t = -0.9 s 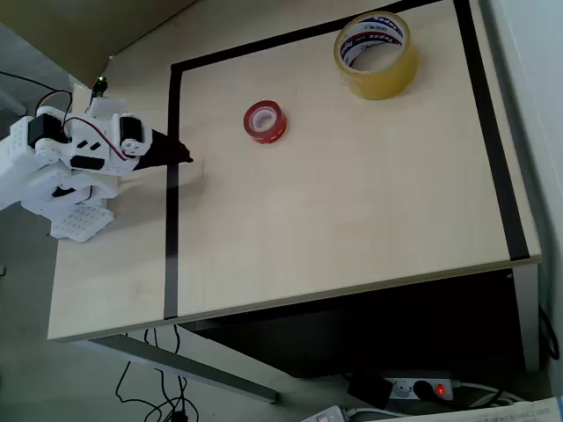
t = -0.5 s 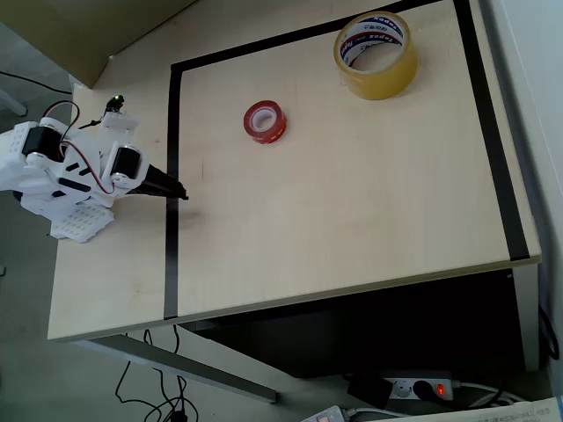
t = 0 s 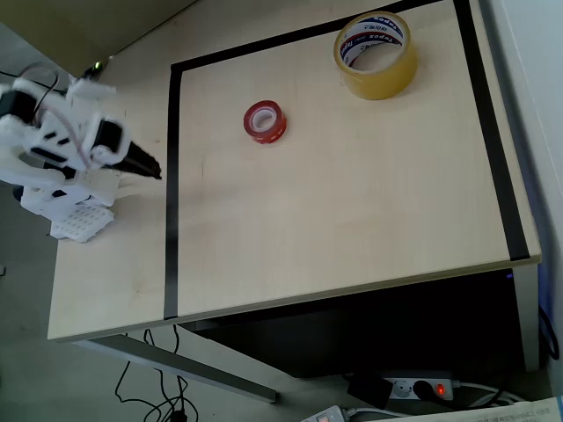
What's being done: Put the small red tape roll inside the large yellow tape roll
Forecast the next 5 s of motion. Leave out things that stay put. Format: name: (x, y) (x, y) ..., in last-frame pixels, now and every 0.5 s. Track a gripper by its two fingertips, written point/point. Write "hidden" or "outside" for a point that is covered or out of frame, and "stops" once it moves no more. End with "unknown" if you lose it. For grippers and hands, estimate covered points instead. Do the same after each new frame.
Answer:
small red tape roll: (265, 122) (265, 122) (265, 122) (265, 122) (265, 122) (264, 123) (263, 124) (265, 124) (265, 124) (264, 122) (283, 96)
gripper: (161, 172)/(161, 172) (176, 148)/(200, 134) (196, 153)/(237, 124) (217, 149)/(256, 118) (234, 147)/(271, 115) (235, 148)/(270, 118) (232, 150)/(267, 121) (240, 153)/(272, 127) (250, 149)/(268, 134) (246, 145)/(267, 126) (247, 149)/(253, 144)

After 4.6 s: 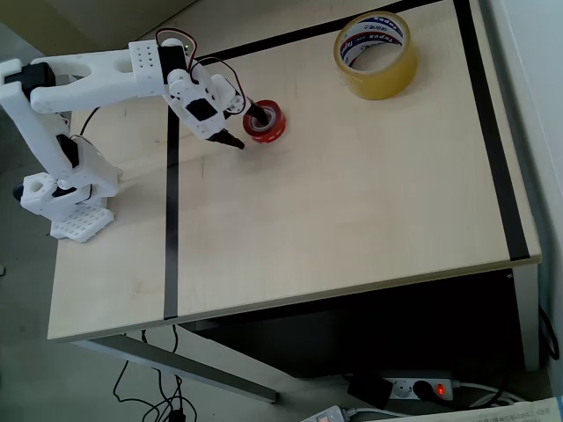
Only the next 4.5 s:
small red tape roll: (264, 121) (288, 89) (312, 57) (333, 34) (347, 44) (360, 54) (370, 62) stops
gripper: (246, 145)/(266, 128) (251, 157)/(257, 152) (305, 79)/(309, 72) (332, 47)/(336, 39) (343, 67)/(350, 53) (340, 86)/(361, 51) (271, 115)/(272, 115) (205, 173)/(205, 173) (187, 164)/(187, 164) (186, 167)/(186, 167)

